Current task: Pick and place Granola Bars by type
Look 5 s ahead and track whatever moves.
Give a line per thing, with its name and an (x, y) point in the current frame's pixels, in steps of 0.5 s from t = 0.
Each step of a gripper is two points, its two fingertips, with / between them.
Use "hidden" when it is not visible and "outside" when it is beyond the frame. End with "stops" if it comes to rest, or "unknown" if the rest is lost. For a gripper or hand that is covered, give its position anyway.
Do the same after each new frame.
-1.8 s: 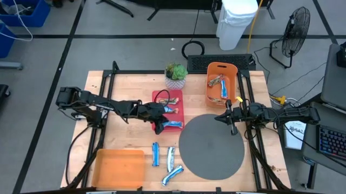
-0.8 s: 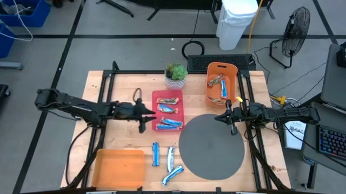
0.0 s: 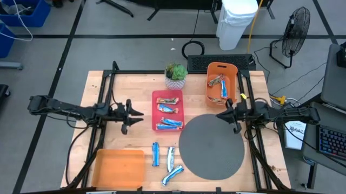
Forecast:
blue and silver granola bar: (172, 175) (172, 175) (172, 175) (172, 175) (172, 175) (172, 175) (174, 174) (170, 166) (162, 153) (155, 126) (156, 125)
robot's left gripper: (144, 114)/(144, 119) (143, 116)/(143, 121) (143, 116)/(143, 121) (144, 116)/(143, 121) (144, 117)/(143, 121) (144, 118)/(143, 122) (144, 118)/(143, 122) (144, 118)/(143, 122) (142, 120)/(141, 125) (140, 124)/(139, 129) (153, 124)/(152, 132)
robot's right gripper: (216, 117)/(216, 117) (219, 114)/(219, 114) (215, 110)/(215, 110) (198, 135)/(198, 135) (180, 160)/(180, 160) (180, 174)/(179, 169) (179, 171)/(177, 164) (176, 169)/(176, 167) (164, 149)/(164, 148) (157, 123)/(157, 122) (156, 122)/(156, 121)

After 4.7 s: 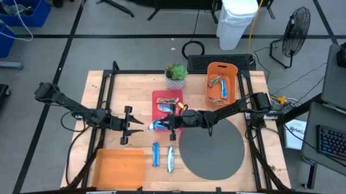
blue and silver granola bar: (155, 125) (157, 126) (157, 124) (150, 128) (144, 132) (135, 140) (124, 154) hidden hidden hidden (115, 160)
robot's left gripper: (144, 124)/(143, 131) (156, 125)/(156, 132) (156, 121)/(157, 127) (157, 125)/(157, 126) (149, 124)/(149, 125) (137, 136)/(137, 136) (123, 159)/(123, 160) (116, 161)/(116, 162) (115, 158)/(116, 159) (117, 157)/(117, 159) (119, 154)/(120, 158)
robot's right gripper: (156, 122)/(156, 121) (156, 122)/(156, 121) (156, 122)/(156, 121) (156, 123)/(156, 121) (167, 123)/(169, 114) (195, 121)/(197, 113) (201, 118)/(203, 110) (201, 118)/(203, 110) (201, 118)/(203, 110) (201, 119)/(203, 111) (202, 126)/(201, 119)

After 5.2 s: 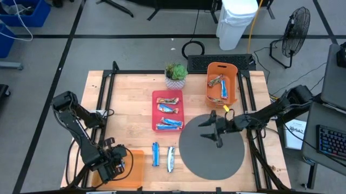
silver-backed granola bar: (171, 160) (171, 160) (171, 160) (171, 160) (170, 160) (169, 161) (169, 161) (169, 161) (168, 162) (168, 161) (167, 153)
robot's left gripper: (121, 153)/(122, 157) (122, 153)/(123, 157) (122, 153)/(123, 157) (122, 153)/(123, 157) (122, 153)/(123, 157) (122, 153)/(123, 157) (122, 153)/(123, 157) (122, 153)/(123, 157) (122, 152)/(123, 157) (123, 152)/(124, 156) (137, 138)/(139, 143)
robot's right gripper: (200, 134)/(198, 125) (179, 152)/(178, 144) (176, 149)/(176, 142) (171, 152)/(171, 145) (173, 150)/(173, 147) (171, 152)/(171, 149) (170, 152)/(170, 144) (169, 152)/(169, 144) (164, 154)/(164, 147) (165, 155)/(165, 155) (165, 143)/(165, 143)

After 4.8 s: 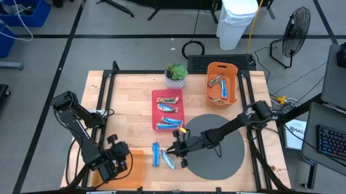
silver-backed granola bar: (168, 160) (167, 143) (169, 141) (171, 139) (170, 139) (167, 135) (168, 135) (171, 135) (173, 133) (173, 129) (166, 128)
robot's left gripper: (128, 148)/(129, 152) (151, 132)/(154, 136) (160, 131)/(162, 134) (153, 123)/(153, 123) (155, 133)/(154, 135) (166, 132)/(164, 140) (167, 124)/(167, 131) (167, 124)/(167, 131) (167, 126)/(167, 129) (167, 127)/(167, 127) (164, 124)/(164, 124)
robot's right gripper: (164, 152)/(164, 152) (166, 138)/(166, 138) (168, 137)/(168, 136) (171, 135)/(171, 134) (169, 133)/(169, 133) (169, 131)/(169, 131) (169, 131)/(169, 131) (169, 130)/(169, 129) (168, 127)/(168, 127) (169, 129)/(168, 125) (176, 123)/(178, 113)

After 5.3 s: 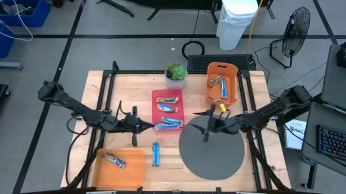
silver-backed granola bar: (161, 127) (138, 142) (126, 167) hidden hidden (111, 171) stops
blue granola bar: (156, 154) (156, 154) (156, 154) (156, 154) (156, 154) (156, 154) (156, 154) (156, 154) (156, 154) (156, 154) (161, 149)
robot's left gripper: (155, 125)/(155, 125) (135, 139)/(135, 139) (127, 168)/(127, 168) (116, 169)/(116, 169) (116, 168)/(117, 169) (132, 157)/(133, 160) (137, 144)/(137, 144) (139, 143)/(139, 143) (139, 138)/(139, 138) (141, 135)/(141, 136) (142, 134)/(142, 135)
robot's right gripper: (190, 123)/(192, 113) (203, 117)/(205, 108) (203, 117)/(205, 108) (202, 118)/(205, 109) (202, 118)/(205, 109) (201, 125)/(201, 116) (187, 138)/(187, 128) (169, 150)/(167, 141) (158, 157)/(158, 156) (153, 157)/(153, 157) (158, 153)/(158, 153)

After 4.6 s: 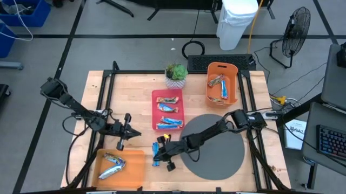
blue granola bar: (156, 154) (163, 148) (169, 146) (171, 147) (169, 148) (166, 147) (164, 147) (162, 147) (162, 147) (161, 148) (159, 151)
robot's right gripper: (153, 157)/(153, 157) (161, 152)/(161, 152) (171, 153)/(171, 153) (171, 163)/(170, 161) (176, 165)/(172, 157) (181, 157)/(180, 150) (176, 147)/(176, 140) (168, 151)/(168, 144) (164, 151)/(164, 143) (165, 152)/(165, 144) (165, 149)/(165, 147)

